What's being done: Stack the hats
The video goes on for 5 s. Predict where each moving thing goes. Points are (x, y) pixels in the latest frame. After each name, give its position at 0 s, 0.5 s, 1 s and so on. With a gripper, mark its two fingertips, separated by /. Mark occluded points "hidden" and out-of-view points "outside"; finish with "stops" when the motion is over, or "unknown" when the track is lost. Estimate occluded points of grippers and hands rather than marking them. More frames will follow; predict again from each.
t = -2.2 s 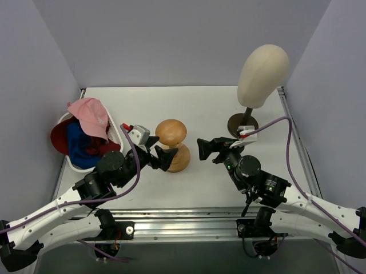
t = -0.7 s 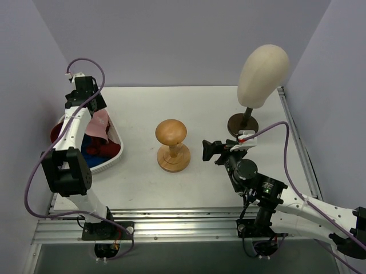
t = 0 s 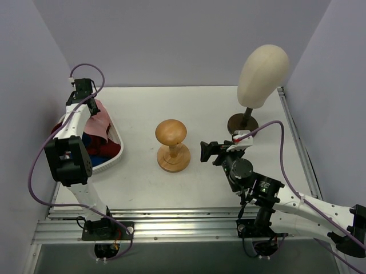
pink baseball cap: (91, 119) (89, 115) (87, 113) (93, 107) (133, 106) (142, 119) (145, 124) (160, 114) (219, 72) (260, 51) (264, 57)
robot's left gripper: (89, 115)/(89, 115) (86, 109)/(86, 109) (82, 106)/(82, 106) (83, 98)/(83, 98) (128, 99)/(128, 99) (134, 110)/(134, 110) (137, 118)/(137, 118) (139, 116)/(142, 116) (146, 123)/(162, 124) (167, 138)/(183, 143) (171, 144)/(187, 150)
robot's right gripper: (201, 142)/(224, 140) (201, 142)/(224, 141) (200, 143)/(223, 141) (195, 141)/(217, 136) (170, 135)/(191, 120) (159, 131)/(178, 113) (154, 127)/(162, 120) (169, 113)/(171, 112) (235, 53)/(238, 53) (265, 42)/(268, 42) (270, 45)/(272, 44)

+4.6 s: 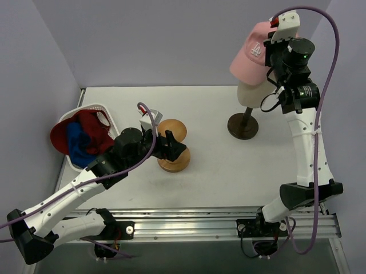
pink baseball cap: (263, 53) (264, 58) (263, 62) (262, 64) (262, 64) (262, 65) (262, 66) stops
robot's right gripper: (269, 43)/(272, 42) (269, 46)/(272, 45) (267, 51)/(274, 50) (270, 48)/(284, 50) (276, 66)/(286, 71) (270, 79)/(278, 85) (267, 82)/(274, 87) (293, 65)/(300, 72) (298, 60)/(303, 66) (294, 58)/(299, 64) (290, 60)/(295, 66)

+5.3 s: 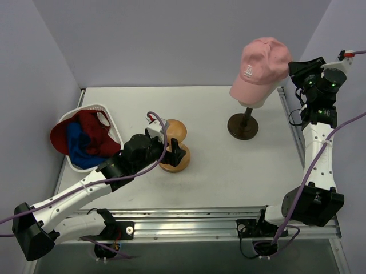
robot's left gripper: (169, 144)/(185, 151) (169, 143)/(186, 151) (198, 105)/(215, 113) (210, 105)/(227, 112) (202, 109)/(219, 117) (184, 123)/(201, 132) (173, 137)/(191, 146) (156, 140)/(176, 148) (162, 127)/(183, 133) (98, 95)/(117, 88) (72, 121)/(90, 110)
robot's right gripper: (291, 63)/(293, 65) (292, 63)/(293, 65) (293, 67)/(294, 68) (290, 72)/(292, 73) (291, 72)/(292, 74) (291, 73)/(292, 74) (293, 71)/(298, 76) (272, 51)/(281, 58) (229, 79)/(239, 81) (214, 121)/(223, 120) (216, 121)/(224, 120)

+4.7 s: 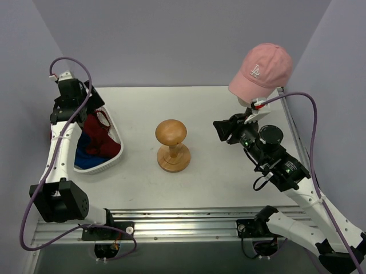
blue bucket hat: (83, 146) (83, 146) (83, 146) (83, 147) (84, 147) (84, 142) (82, 121) (140, 103) (152, 119) (158, 130) (159, 130)
robot's left gripper: (81, 111)/(99, 101) (75, 127)/(92, 117) (75, 138)/(91, 129) (70, 142)/(84, 132) (75, 142)/(82, 136) (75, 127)/(75, 127) (75, 104)/(75, 104) (127, 97)/(127, 97) (140, 113)/(140, 113) (146, 121)/(146, 121) (151, 122)/(151, 122)
robot's right gripper: (214, 122)/(222, 120) (213, 122)/(221, 121) (214, 123)/(221, 121) (215, 123)/(223, 122) (216, 124)/(224, 122) (216, 124)/(224, 122) (216, 124)/(224, 122) (207, 128)/(216, 124) (190, 132)/(198, 121) (173, 127)/(180, 114) (168, 124)/(172, 116)

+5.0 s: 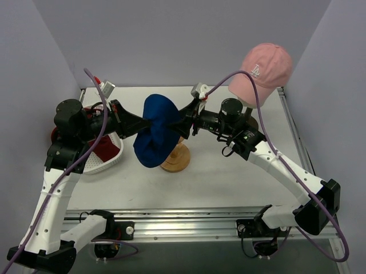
blue bucket hat: (158, 130) (165, 125) (173, 133) (175, 139) (176, 142) (176, 142) (177, 141) (183, 137) (171, 147) (172, 147) (174, 145)
robot's left gripper: (151, 122)/(151, 122) (156, 108)/(156, 108) (170, 111)/(170, 111) (157, 105)/(167, 105) (153, 117)/(164, 117) (147, 124)/(160, 123) (142, 120)/(156, 119) (152, 125)/(165, 126) (167, 124)/(180, 127) (170, 120)/(184, 123) (172, 117)/(185, 120)
robot's right gripper: (167, 125)/(173, 115) (178, 115)/(179, 113) (191, 127)/(192, 126) (195, 134)/(196, 134) (196, 136)/(197, 136) (196, 135)/(197, 135) (197, 138)/(198, 138) (205, 129)/(206, 130) (211, 129)/(216, 131) (205, 139)/(210, 140) (219, 116)/(226, 117)

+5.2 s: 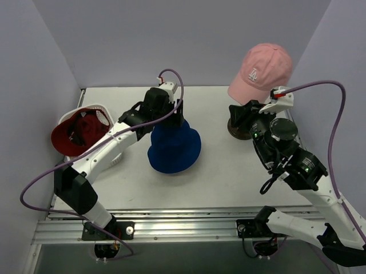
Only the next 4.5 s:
dark red bucket hat: (98, 139) (98, 139) (98, 139) (98, 139) (98, 139) (98, 139) (99, 140) (100, 137) (107, 120) (142, 114)
robot's left gripper: (168, 116)/(183, 119) (96, 103)/(112, 97) (72, 137)/(84, 125) (76, 136)/(89, 127) (88, 137)/(101, 130) (87, 132)/(102, 126) (89, 130)/(104, 124) (97, 131)/(97, 131) (96, 108)/(96, 108) (138, 99)/(138, 99)
robot's right gripper: (231, 105)/(239, 106) (236, 109)/(246, 109) (230, 117)/(240, 116) (231, 117)/(240, 116) (230, 117)/(240, 116) (229, 118)/(239, 116) (230, 118)/(240, 116) (230, 118)/(240, 116) (224, 119)/(234, 117) (187, 118)/(198, 116)

